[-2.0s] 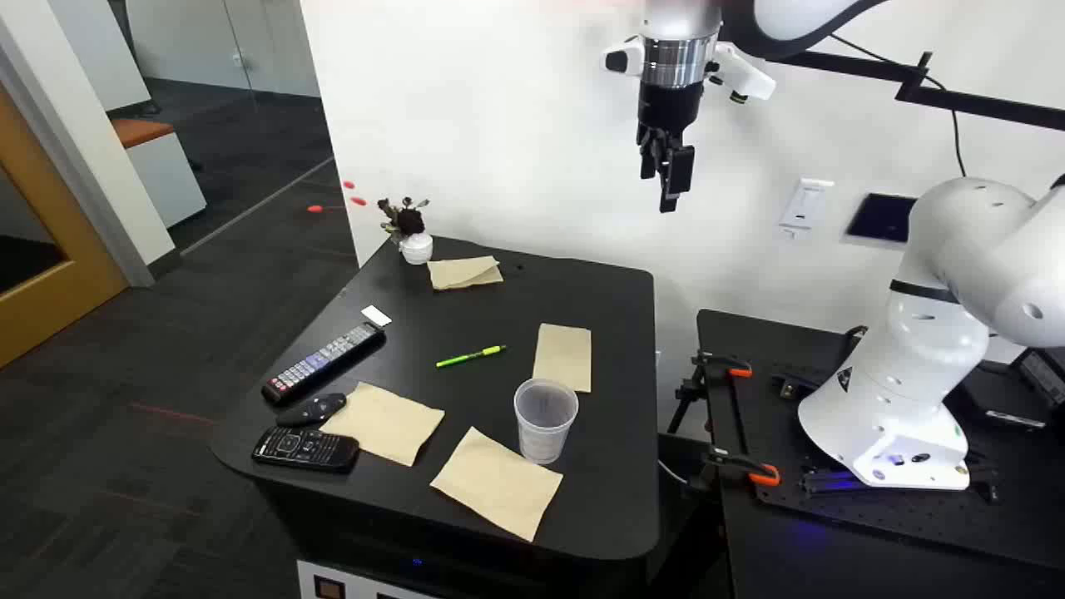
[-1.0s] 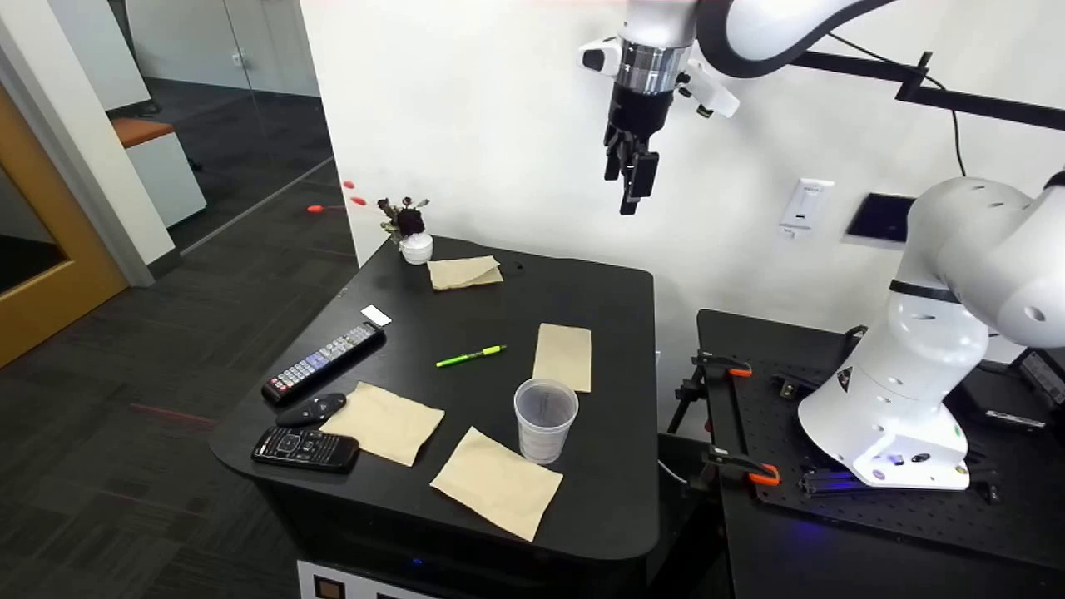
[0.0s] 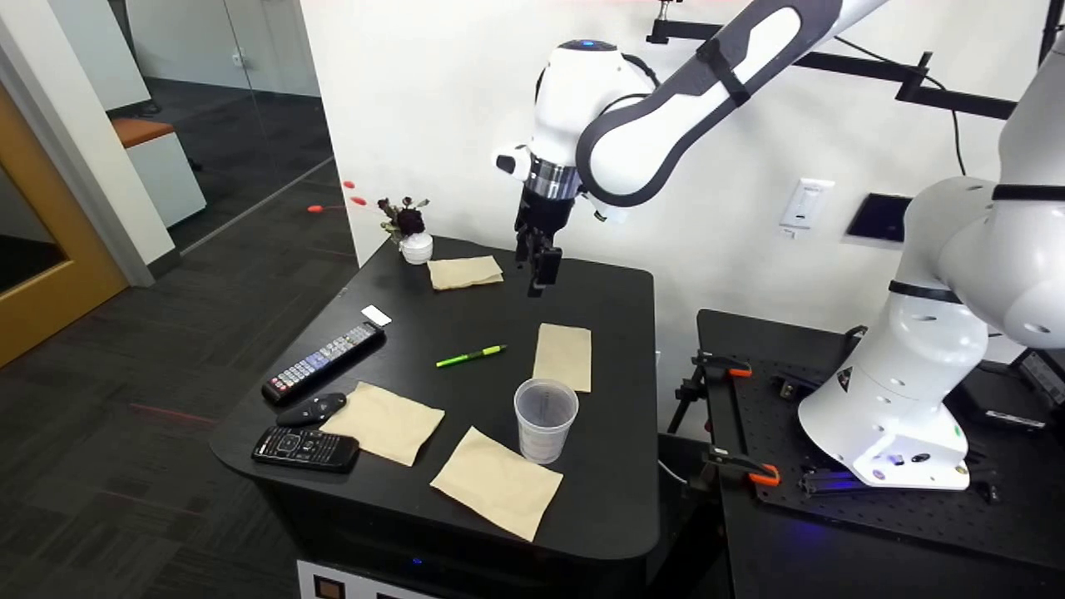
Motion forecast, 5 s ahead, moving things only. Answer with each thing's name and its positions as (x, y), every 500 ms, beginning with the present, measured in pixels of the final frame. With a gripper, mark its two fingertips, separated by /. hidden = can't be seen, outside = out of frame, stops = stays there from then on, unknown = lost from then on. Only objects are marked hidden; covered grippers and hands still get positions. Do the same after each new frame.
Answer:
green pen: (471, 356) (471, 356) (471, 356) (471, 356) (471, 356) (471, 356) (471, 356) (469, 351) (462, 323) (465, 272) (481, 257)
gripper: (521, 259)/(534, 293) (497, 294)/(512, 328) (487, 313)/(502, 345) (469, 323)/(483, 355) (462, 336)/(476, 368) (454, 338)/(467, 369) (454, 348)/(463, 368) (455, 355)/(458, 361) (443, 324)/(445, 330) (451, 265)/(453, 271) (466, 257)/(470, 262)

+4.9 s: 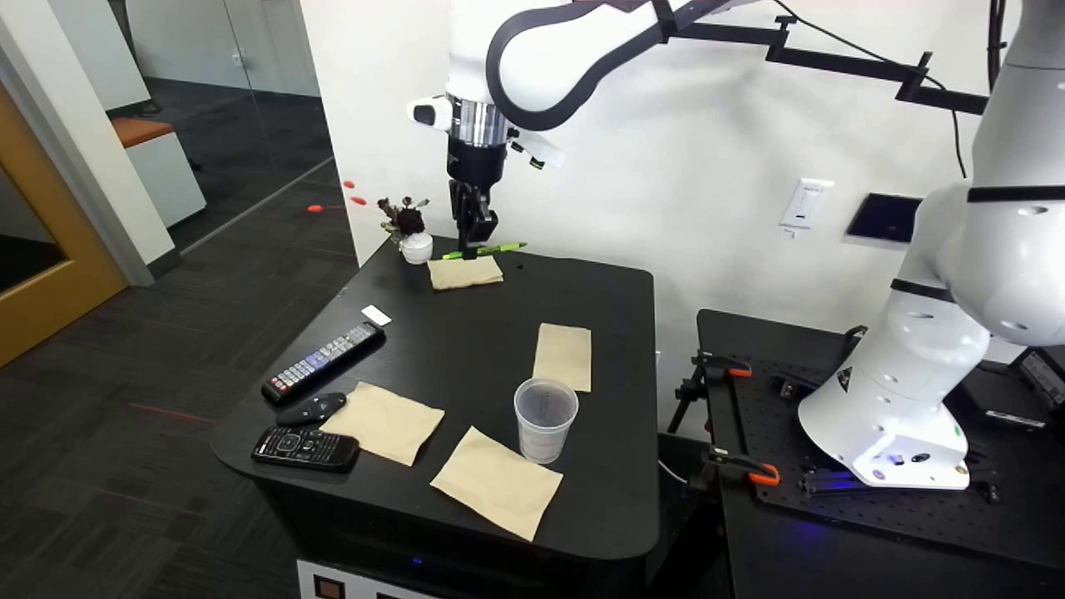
green pen: (484, 251) (473, 274) (462, 296) (448, 314) (457, 307) (507, 298) (529, 300) (543, 317) (559, 340) (554, 361) (552, 384)
gripper: (464, 251)/(468, 257) (467, 275)/(472, 279) (459, 286)/(465, 290) (431, 314)/(438, 317) (439, 302)/(449, 304) (491, 285)/(505, 285) (517, 292)/(530, 290) (532, 310)/(545, 307) (553, 334)/(566, 332) (548, 360)/(560, 359) (546, 378)/(558, 377)

